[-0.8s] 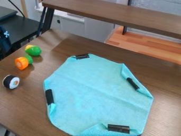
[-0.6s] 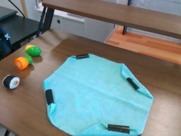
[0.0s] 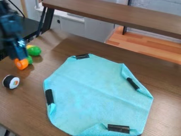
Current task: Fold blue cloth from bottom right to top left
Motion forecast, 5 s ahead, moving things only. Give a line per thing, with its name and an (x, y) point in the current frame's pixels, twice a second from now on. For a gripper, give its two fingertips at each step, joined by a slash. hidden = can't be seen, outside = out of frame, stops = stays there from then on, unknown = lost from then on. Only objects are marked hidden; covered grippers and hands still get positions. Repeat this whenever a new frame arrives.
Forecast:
blue cloth with black tape: (97, 96) (97, 96) (97, 96) (97, 96) (97, 96) (97, 96) (97, 97) (98, 98) (92, 92) (90, 87) (91, 80)
black robot gripper: (21, 60)/(26, 58) (49, 78)/(54, 75) (66, 95)/(72, 92) (84, 112)/(89, 110) (101, 129)/(107, 127) outside outside (109, 131)/(115, 130) (98, 103)/(103, 101) (91, 80)/(96, 78) (88, 62)/(93, 60)

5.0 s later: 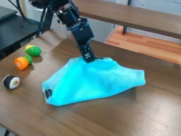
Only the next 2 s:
blue cloth with black tape: (91, 80) (91, 75) (89, 71) (87, 71) (88, 73)
black robot gripper: (88, 62)/(93, 60) (85, 54)/(90, 52) (82, 48)/(86, 46) (78, 49)/(82, 47) (75, 55)/(79, 53)

